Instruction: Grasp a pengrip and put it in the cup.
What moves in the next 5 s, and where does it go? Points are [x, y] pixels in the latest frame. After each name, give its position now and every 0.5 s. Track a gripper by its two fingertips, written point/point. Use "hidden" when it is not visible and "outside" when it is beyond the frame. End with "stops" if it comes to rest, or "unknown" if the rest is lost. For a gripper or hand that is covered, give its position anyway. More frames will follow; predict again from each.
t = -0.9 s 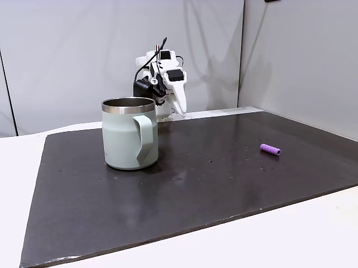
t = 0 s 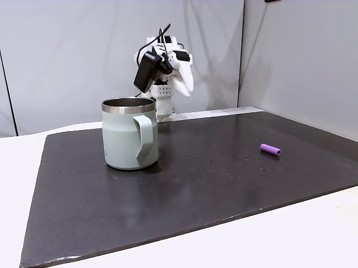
purple pen grip: [270, 150] [270, 150] [270, 150] [270, 150] [270, 150] [270, 150] [270, 150] [268, 151] [259, 149] [244, 97] [185, 66]
white robot gripper: [189, 96]/[191, 91] [204, 73]/[209, 68] [225, 63]/[232, 59] [267, 71]/[274, 68] [268, 106]/[283, 101] [258, 136]/[280, 130] [259, 152]/[280, 145] [261, 156]/[273, 150] [255, 154]/[263, 150] [239, 102]/[251, 98] [179, 70]/[191, 67]

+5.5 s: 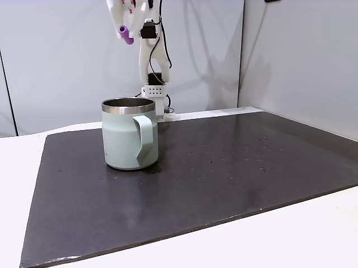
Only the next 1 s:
purple pen grip: [126, 35] [118, 75] hidden
white robot gripper: [119, 38]/[131, 37] [113, 78]/[124, 78] [114, 87]/[154, 82]

